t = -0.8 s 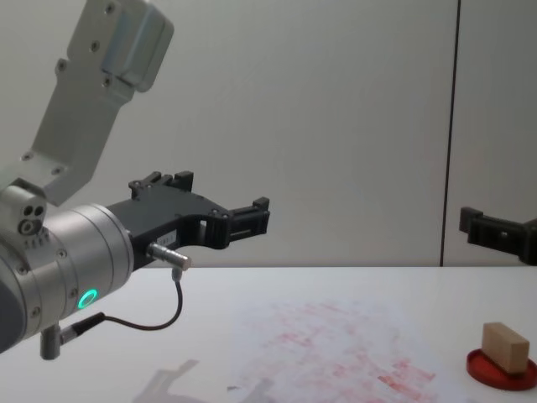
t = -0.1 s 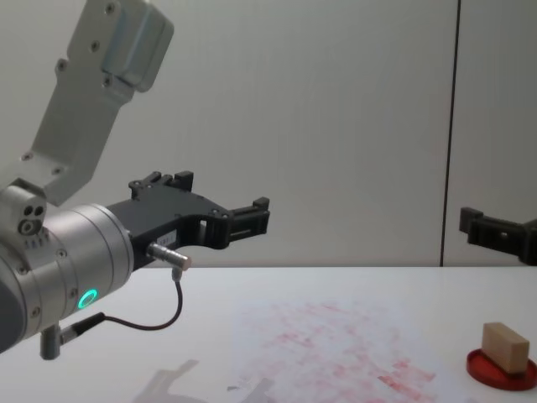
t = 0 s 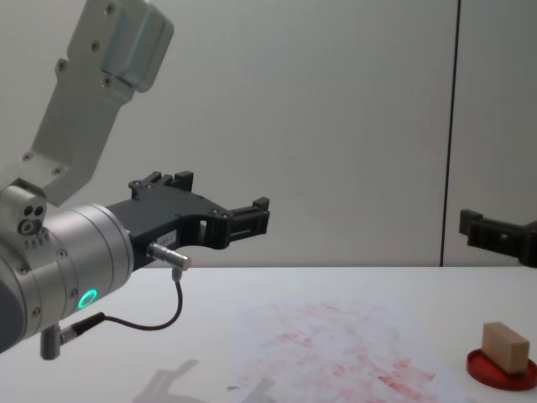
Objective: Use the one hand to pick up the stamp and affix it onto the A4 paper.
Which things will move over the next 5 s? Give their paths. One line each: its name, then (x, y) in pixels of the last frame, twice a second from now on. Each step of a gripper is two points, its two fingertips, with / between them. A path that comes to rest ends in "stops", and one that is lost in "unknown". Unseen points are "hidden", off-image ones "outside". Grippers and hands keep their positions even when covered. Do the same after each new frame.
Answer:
wooden stamp block: (505, 348) (505, 348) (505, 348) (505, 348) (502, 343) (497, 335) (491, 327) (459, 328) (413, 340) (392, 373) (391, 385)
robot's right gripper: (461, 222)/(535, 208) (461, 274)/(532, 252) (474, 320)/outside (476, 340)/outside (477, 347)/(533, 336) (490, 335)/(513, 330) (485, 318)/(500, 314) (445, 301)/(460, 296) (393, 325)/(407, 319) (374, 364)/(388, 355) (372, 391)/(386, 382)

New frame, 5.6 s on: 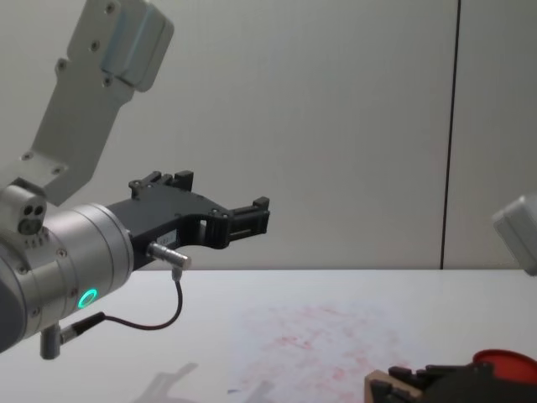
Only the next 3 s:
wooden stamp block: (391, 401) (423, 341) (478, 320) (495, 329) (511, 338) (516, 346) (517, 348)
robot's right gripper: (374, 396)/(387, 386) (406, 329)/(420, 322) (461, 308)/(475, 301) (491, 320)/(505, 314) (498, 328)/(511, 322) (486, 335)/(515, 322) (472, 314)/(528, 290)

